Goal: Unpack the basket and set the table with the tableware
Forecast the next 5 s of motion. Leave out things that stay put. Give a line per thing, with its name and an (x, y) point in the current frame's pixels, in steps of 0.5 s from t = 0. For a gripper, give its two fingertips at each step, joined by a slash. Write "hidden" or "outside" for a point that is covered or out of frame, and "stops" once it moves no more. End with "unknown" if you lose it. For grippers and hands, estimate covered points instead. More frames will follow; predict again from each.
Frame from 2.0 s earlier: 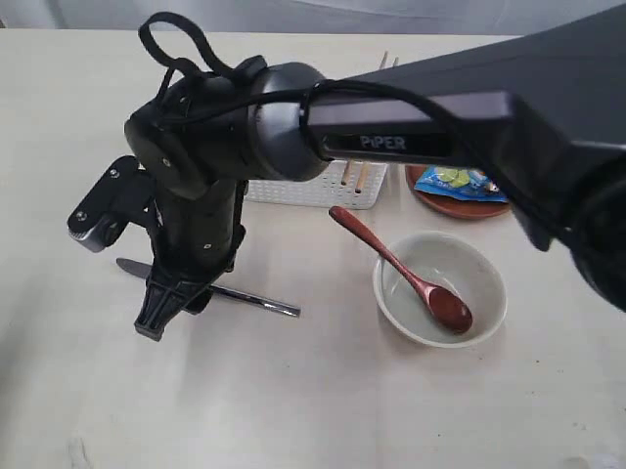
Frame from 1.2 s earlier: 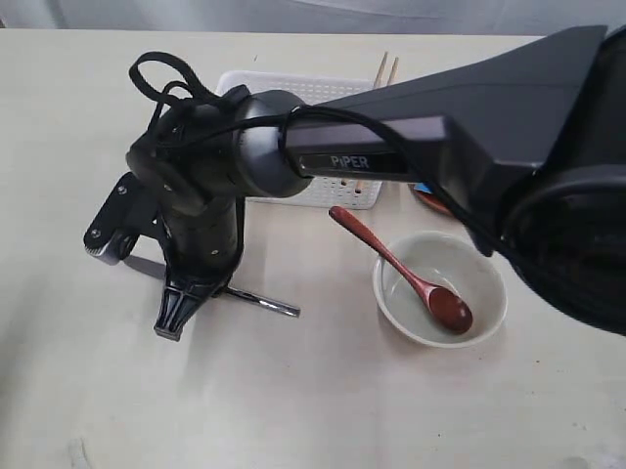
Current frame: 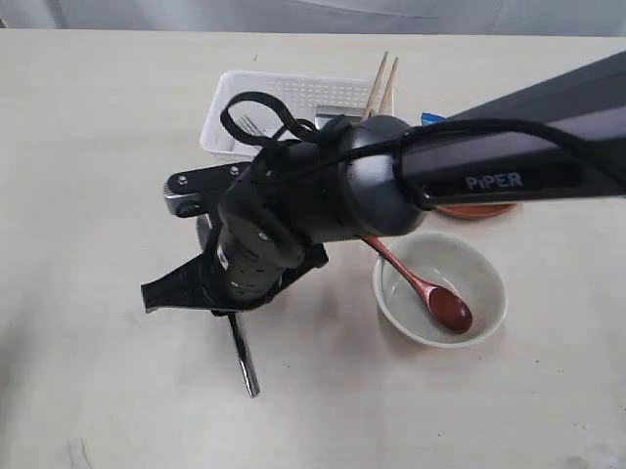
steel table knife: (227, 305) (259, 302) (253, 301) stops
robot's right gripper: (218, 300)/(230, 297) (252, 295)/(263, 295) (240, 290)/(256, 292) (206, 250)/(266, 252) (336, 5)/(358, 7) (316, 22)/(370, 44) (245, 64)/(279, 66) (286, 93)/(319, 87) (257, 111)/(290, 101) outside (343, 69)/(384, 78)

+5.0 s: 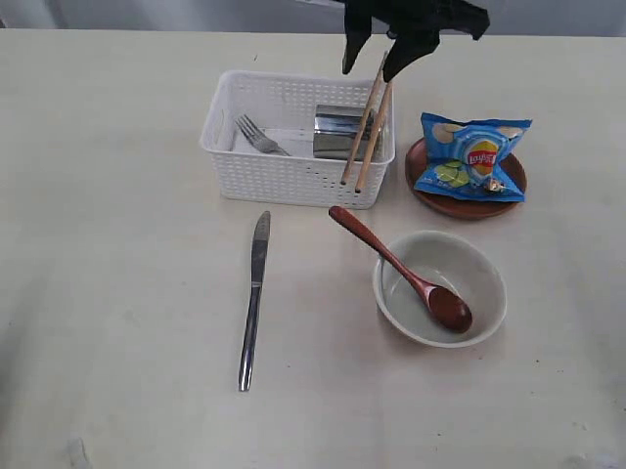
robot's right gripper: (343, 69)/(384, 78) (343, 106)/(382, 113) (340, 119)/(378, 127) (352, 121)/(376, 124) (354, 115)/(378, 118) (339, 120)/(362, 125) (338, 123)/(361, 128) (345, 92)/(369, 97) (346, 108)/(369, 112) (345, 116)/(368, 120) (339, 122)/(362, 127)

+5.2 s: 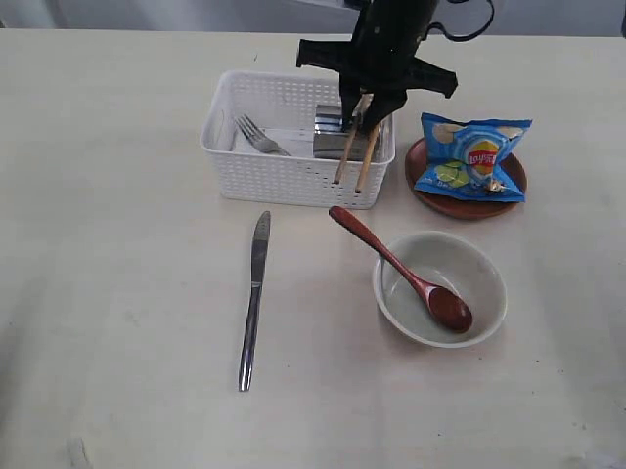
wooden chopstick: (358, 116) (331, 116) (304, 116) (277, 116) (282, 64) (416, 147) (455, 277) (436, 277) (433, 283) (433, 285) (431, 288)
robot's right gripper: (339, 127)/(362, 132) (333, 89)/(333, 89) (242, 67)/(290, 75) (251, 133)/(297, 127) (282, 102)/(286, 101) (440, 149)/(446, 148) (433, 335)/(439, 335) (420, 305)/(425, 306) (420, 309)/(424, 310) (421, 314)/(427, 315) (403, 314)/(445, 316)

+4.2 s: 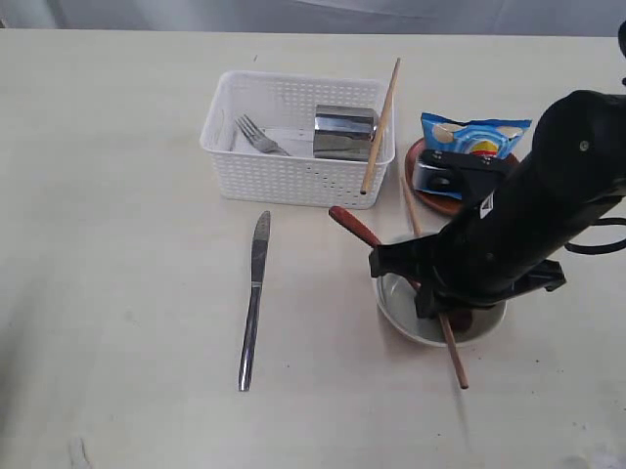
robot's right gripper: (420, 310)/(425, 311) (405, 314)/(444, 317) (401, 295)/(444, 295) (403, 134)/(452, 134) (333, 109)/(373, 116) (356, 114)/(395, 123) (348, 131)/(386, 139) (341, 129)/(378, 138) (345, 135)/(383, 141) (341, 140)/(374, 145) (355, 143)/(362, 143)

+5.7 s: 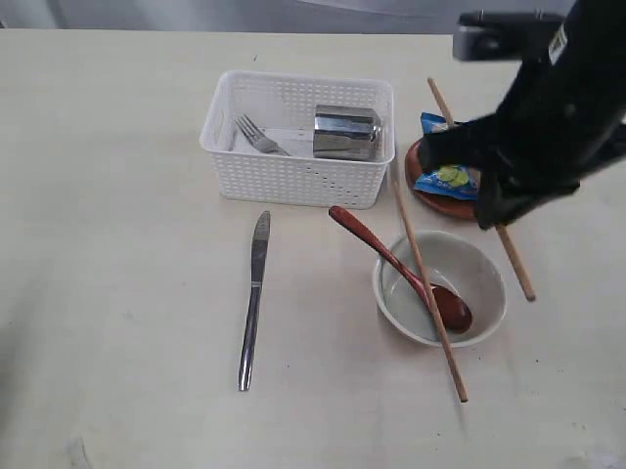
wooden chopstick: (480, 190) (456, 234) (442, 265) (444, 276) stops
robot's right gripper: (480, 211)/(488, 210) (445, 293)/(452, 293) (446, 300)/(453, 300) (446, 303)/(453, 304) (429, 310)/(471, 311) (418, 253)/(470, 250) (409, 271)/(463, 269) (414, 271)/(450, 269) (400, 273)/(460, 269) (399, 281)/(458, 271) (414, 292)/(454, 285)

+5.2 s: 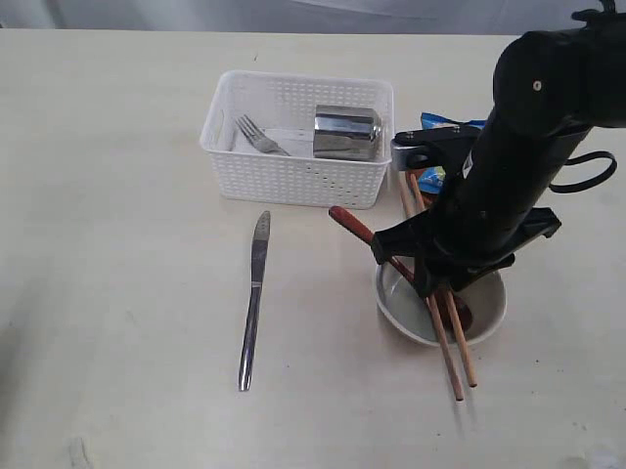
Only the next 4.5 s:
robot's left gripper: outside outside outside outside outside outside outside outside outside (21, 256)/(21, 256)
robot's right gripper: (417, 291)/(451, 285) (417, 290)/(451, 284) (423, 289)/(445, 285) (422, 289)/(445, 285) (404, 270)/(457, 262) (467, 183)/(472, 182) outside outside outside outside

